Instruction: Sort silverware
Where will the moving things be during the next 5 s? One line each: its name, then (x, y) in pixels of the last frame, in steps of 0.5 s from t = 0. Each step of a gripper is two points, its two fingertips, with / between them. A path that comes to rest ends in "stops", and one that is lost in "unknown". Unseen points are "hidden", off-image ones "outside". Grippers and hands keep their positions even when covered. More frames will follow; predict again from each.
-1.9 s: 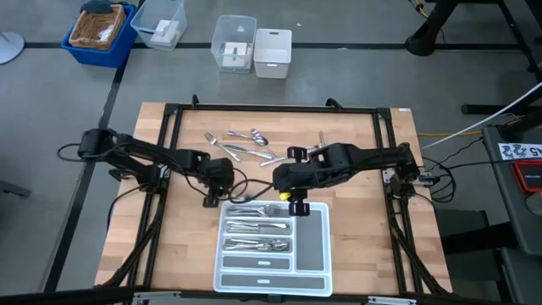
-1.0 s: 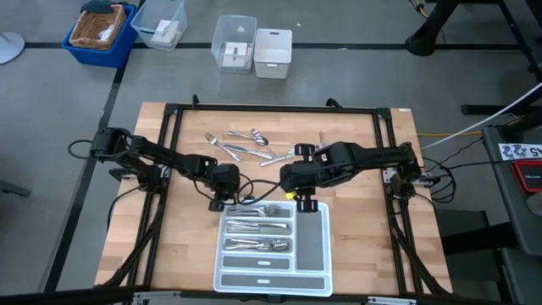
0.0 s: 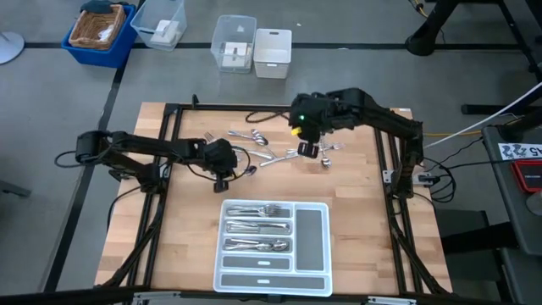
large silver spoon: (236, 173) (242, 196) (246, 215) (247, 231) (249, 243) stops
robot's left gripper: (235, 174)/(235, 174) (247, 186)/(247, 186) (243, 224)/(243, 224) (246, 241)/(246, 241) (246, 244)/(246, 244) (244, 246)/(244, 247) (245, 244)/(243, 249) (245, 245)/(244, 248) (242, 221)/(242, 223) (229, 173)/(229, 174) (224, 148)/(225, 149)
robot's right gripper: (301, 132)/(303, 126) (308, 115)/(310, 109) (305, 98)/(310, 94) (317, 120)/(322, 117) (322, 147)/(326, 144) (323, 152)/(328, 150) (323, 155)/(328, 152) (323, 156)/(324, 155) (321, 155)/(321, 154) (295, 180)/(295, 180) (263, 223)/(263, 222)

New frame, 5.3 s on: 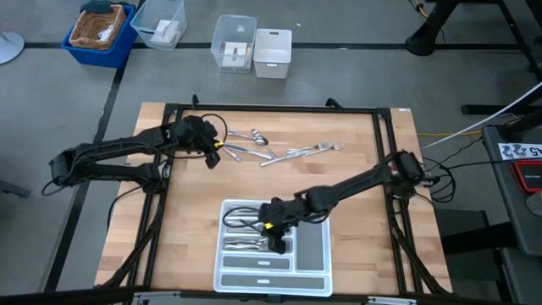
robot's right gripper: (262, 235)/(262, 235) (267, 246)/(267, 245) (266, 247)/(267, 242) (262, 231)/(263, 226) (262, 210)/(263, 205) (273, 196)/(273, 191) (274, 184)/(274, 178) stops

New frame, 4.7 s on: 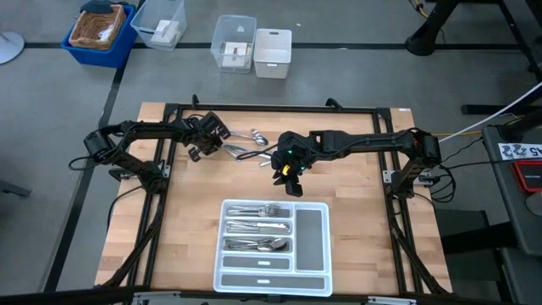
large silver fork: (222, 147) (222, 147) (222, 147) (222, 147) (221, 148) (226, 159) (233, 185) (248, 201) (258, 208) stops
robot's left gripper: (218, 149)/(221, 147) (217, 147)/(221, 143) (219, 150)/(222, 146) (218, 148)/(219, 148) (221, 137)/(221, 137) (232, 156)/(232, 156) (239, 194)/(239, 194) (246, 211)/(246, 211) (251, 208)/(250, 210) (254, 197)/(254, 201) (259, 175)/(259, 178)
robot's right gripper: (275, 184)/(274, 179) (274, 183)/(273, 178) (274, 181)/(274, 175) (275, 181)/(275, 175) (276, 181)/(276, 176) (274, 175)/(277, 171) (274, 175)/(277, 171) (276, 172)/(279, 168) (296, 162)/(299, 158) (304, 144)/(306, 140) (310, 146)/(310, 142)

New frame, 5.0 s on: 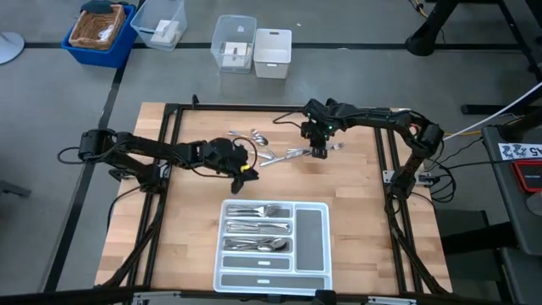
silver fork: (309, 148) (309, 148) (309, 148) (307, 144) (290, 153) (253, 202) (253, 209) stops
thin silver fork: (326, 149) (326, 149) (326, 149) (328, 162) (329, 164) (329, 164) (329, 164) (329, 164) hidden hidden (329, 164)
robot's left gripper: (259, 175)/(259, 178) (258, 167)/(259, 170) (258, 167)/(259, 170) (258, 167)/(259, 169) (249, 148)/(251, 149) (238, 144)/(240, 145) (234, 149)/(236, 150) (235, 146)/(236, 149) (248, 145)/(249, 149) (250, 133)/(251, 137) (256, 133)/(257, 137)
robot's right gripper: (310, 146)/(310, 142) (311, 150)/(311, 145) (311, 151)/(311, 146) (312, 148)/(312, 147) (289, 160)/(289, 159) (258, 202)/(258, 201) (254, 210)/(254, 208) (253, 210)/(253, 204) (265, 189)/(266, 182) (281, 165)/(283, 160) (283, 153)/(285, 148)

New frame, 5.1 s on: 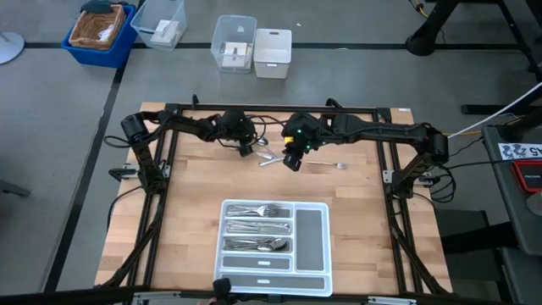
silver spoon: (250, 137) (250, 137) (250, 137) (250, 138) (250, 139) (249, 140) (248, 162) (248, 206) (250, 235) (252, 243) (253, 245)
robot's left gripper: (255, 135)/(256, 138) (255, 135)/(256, 138) (252, 137)/(253, 139) (251, 137)/(252, 141) (253, 136)/(254, 140) (253, 139)/(254, 139) (258, 163)/(258, 163) (249, 223)/(249, 224) (257, 236)/(257, 236) (255, 241)/(255, 243) (257, 237)/(258, 239)
robot's right gripper: (283, 153)/(285, 148) (283, 154)/(286, 148) (283, 154)/(286, 148) (283, 154)/(286, 148) (283, 154)/(286, 148) (283, 154)/(286, 148) (283, 154)/(286, 148) (283, 154)/(286, 148) (291, 152)/(294, 147) (319, 159)/(323, 154) (328, 164)/(331, 159)

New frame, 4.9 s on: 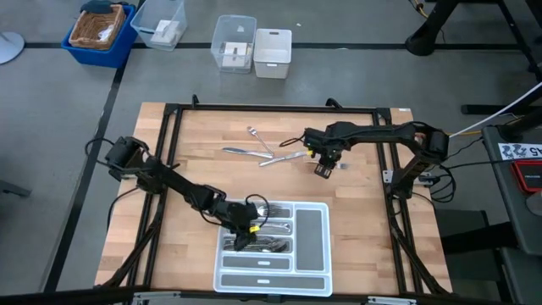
thin silver fork: (329, 164) (329, 164) (323, 163) (317, 163) (294, 167) (261, 187) (257, 203) (260, 208) stops
robot's left gripper: (257, 238)/(257, 240) (263, 224)/(263, 225) (266, 213)/(266, 214) (261, 205)/(261, 207) (234, 169)/(235, 171) (226, 152)/(227, 153) (223, 146)/(224, 148) (222, 143)/(223, 145) (227, 141)/(227, 143) (251, 138)/(252, 140) (254, 134)/(256, 134)
robot's right gripper: (327, 163)/(330, 158) (328, 167)/(330, 162) (328, 167)/(330, 162) (327, 168)/(328, 167) (294, 165)/(295, 165) (256, 188)/(257, 188) (256, 201)/(256, 201) (257, 205)/(257, 202) (252, 202)/(253, 197) (277, 156)/(278, 151) (292, 120)/(294, 115)

